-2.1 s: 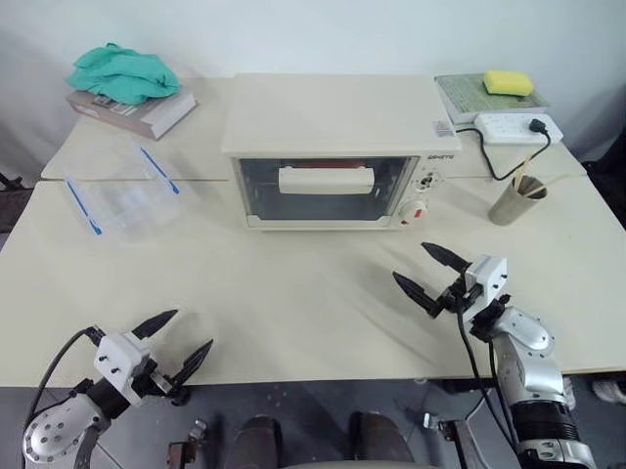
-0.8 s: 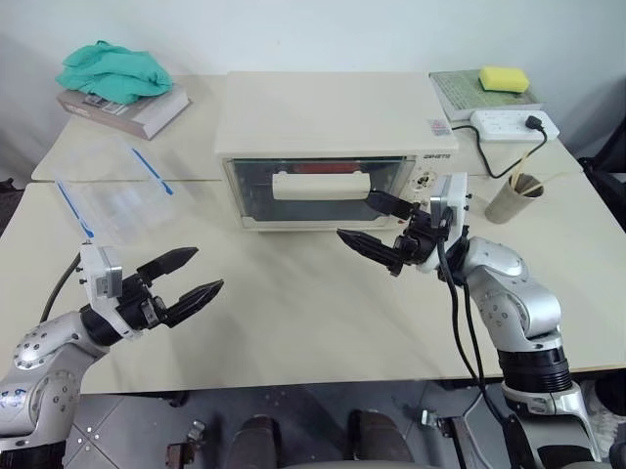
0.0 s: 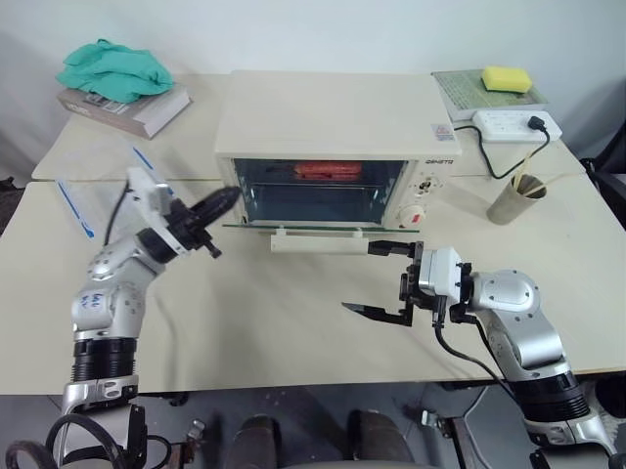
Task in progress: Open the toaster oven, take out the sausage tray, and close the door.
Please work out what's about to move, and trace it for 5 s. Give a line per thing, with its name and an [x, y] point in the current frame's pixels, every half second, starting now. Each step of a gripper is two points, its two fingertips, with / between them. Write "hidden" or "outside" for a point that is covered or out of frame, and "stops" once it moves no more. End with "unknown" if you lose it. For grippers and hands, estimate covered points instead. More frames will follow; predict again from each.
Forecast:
glass oven door with white handle: [320, 234] [325, 262] [317, 268] [313, 270] [311, 271] [308, 273] [303, 273] [303, 267] [307, 265] stops
ridged metal baking tray: [319, 165] [329, 166] [320, 166] [312, 166] [309, 166] [305, 169] [299, 174] [299, 178] [308, 205] [316, 229] [321, 234]
red sausage: [327, 167] [337, 168] [328, 168] [321, 168] [318, 168] [314, 172] [310, 180] [312, 187] [322, 218] [334, 243] [341, 247]
white toaster oven: [335, 149] [348, 149] [337, 149] [329, 149] [326, 149] [321, 150] [315, 150] [316, 146] [326, 145] [334, 145] [335, 146]
left gripper: [237, 188]/[242, 191] [268, 237]/[272, 241] [237, 249]/[250, 260] [195, 251]/[220, 269] [180, 251]/[210, 273] [198, 230]/[228, 256] [217, 188]/[245, 218] [215, 163]/[240, 192] [214, 167]/[237, 192] [220, 200]/[232, 217] [239, 247]/[239, 257]
right gripper: [356, 247]/[341, 303] [421, 280]/[401, 326] [403, 235]/[387, 266] [348, 182]/[344, 199] [318, 167]/[320, 176] [313, 178]/[314, 185] [310, 186]/[311, 191] [311, 198]/[312, 203] [319, 230]/[322, 236] [332, 257]/[335, 264] [341, 261]/[345, 268]

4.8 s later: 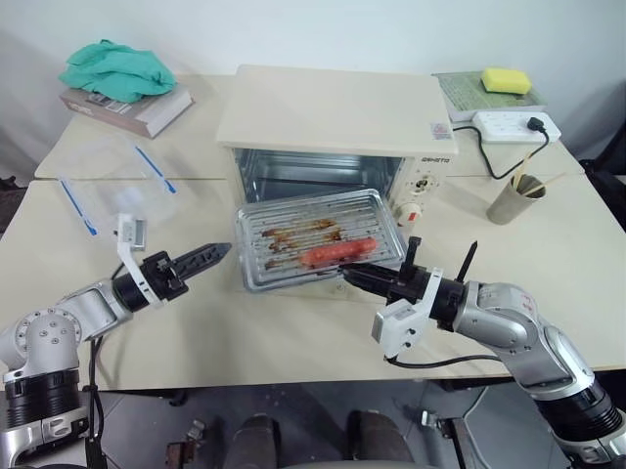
glass oven door with white handle: [311, 264] [309, 263] [309, 263] [308, 263] [309, 263] [308, 264] [310, 265] [310, 265] [321, 223] [323, 190] [327, 189]
ridged metal baking tray: [320, 239] [322, 232] [318, 244] [313, 250] [313, 250] [272, 256] [192, 285] [101, 288] [180, 301] [265, 306] [330, 301]
red sausage: [338, 252] [343, 243] [338, 253] [334, 258] [335, 261] [297, 260] [223, 279] [135, 276] [209, 299] [294, 323] [349, 331]
left gripper: [232, 244]/[229, 248] [246, 250]/[248, 267] [251, 251]/[248, 272] [265, 254]/[256, 276] [272, 257]/[267, 265] [240, 274]/[238, 278] [162, 311]/[162, 317] [95, 327]/[97, 332] [155, 326]/[156, 331] [224, 317]/[224, 321] [285, 300]/[283, 304]
right gripper: [338, 267]/[342, 274] [344, 258]/[348, 265] [340, 267]/[344, 274] [338, 271]/[342, 277] [337, 274]/[341, 282] [373, 266]/[370, 300] [414, 273]/[413, 278] [378, 287]/[378, 290] [398, 260]/[395, 266] [428, 250]/[421, 267] [469, 299]/[451, 348]

